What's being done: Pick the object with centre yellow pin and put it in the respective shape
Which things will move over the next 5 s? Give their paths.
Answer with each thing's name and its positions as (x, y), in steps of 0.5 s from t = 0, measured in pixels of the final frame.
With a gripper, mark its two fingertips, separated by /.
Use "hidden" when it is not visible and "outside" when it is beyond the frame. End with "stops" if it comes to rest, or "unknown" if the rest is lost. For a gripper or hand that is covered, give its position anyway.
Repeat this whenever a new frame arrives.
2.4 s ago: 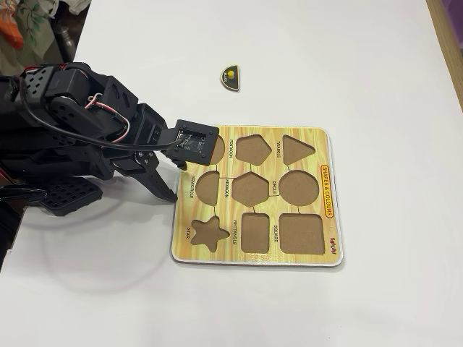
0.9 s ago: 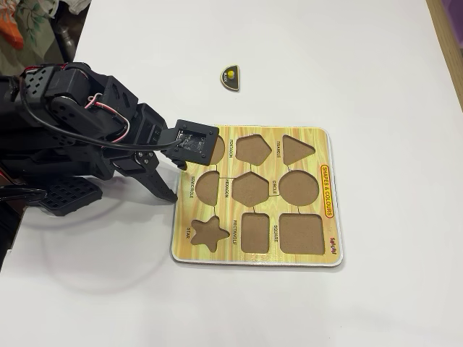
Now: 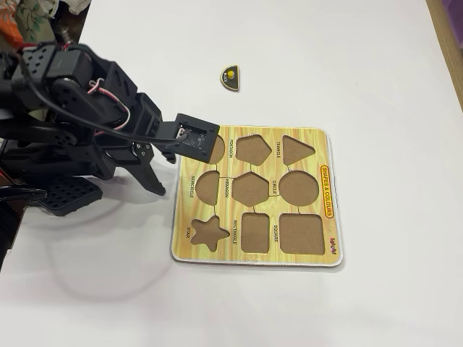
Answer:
black semicircle piece with yellow pin: (231, 78) (231, 78) (231, 78) (231, 78) (231, 78) (231, 78) (231, 78) (231, 78) (231, 78) (236, 71) (238, 70)
gripper: (174, 167)/(163, 194) (190, 137)/(185, 164) (205, 99)/(210, 124) (219, 72)/(229, 93) (223, 62)/(235, 80) (219, 78)/(231, 95) (224, 77)/(237, 93) (221, 74)/(234, 90) (221, 79)/(234, 95) (222, 76)/(227, 83) (222, 77)/(230, 86)

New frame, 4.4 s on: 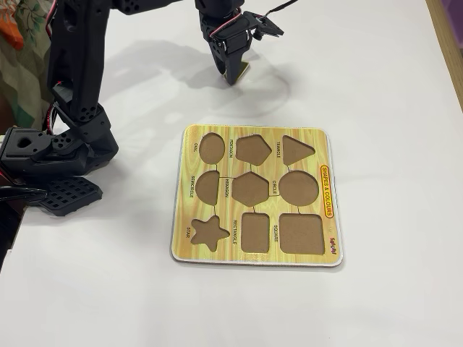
black semicircle piece with yellow pin: (236, 71) (238, 70) (238, 70) (238, 70) (239, 70) (238, 70) (237, 69) (241, 66) (242, 69) (244, 85) (231, 112)
gripper: (222, 77)/(229, 85) (222, 77)/(228, 85) (225, 73)/(232, 83) (230, 68)/(238, 78) (230, 68)/(238, 78) (234, 65)/(242, 75) (232, 70)/(234, 73) (232, 69)/(235, 72) (239, 65)/(241, 68) (242, 81)/(244, 84) (227, 113)/(230, 116)

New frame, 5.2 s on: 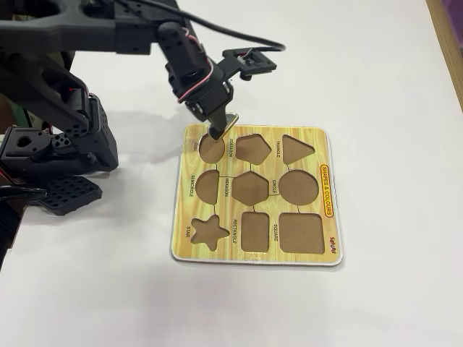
black semicircle piece with yellow pin: (222, 125) (218, 148) (211, 164) (203, 174) (201, 189) (205, 187) (212, 181) (212, 178) (206, 180) (203, 182) (211, 183)
gripper: (217, 126)/(220, 130) (219, 150)/(223, 152) (205, 162)/(209, 164) (198, 179)/(203, 181) (199, 194)/(204, 196) (201, 184)/(205, 186) (209, 181)/(213, 183) (210, 178)/(214, 179) (199, 180)/(203, 181) (197, 182)/(201, 183) (208, 184)/(212, 186)

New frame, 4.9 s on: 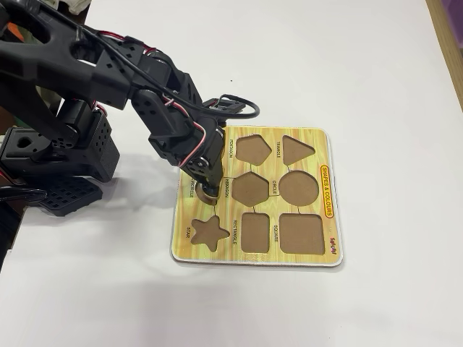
gripper: (209, 183)/(213, 184) (207, 185)/(211, 186) (205, 185)/(208, 186) (205, 186)/(228, 193) (207, 184)/(235, 197) (203, 177)/(218, 201) (212, 171)/(216, 199) (205, 175)/(198, 206) (209, 176)/(198, 207) (191, 180)/(179, 210) (190, 181)/(185, 197)

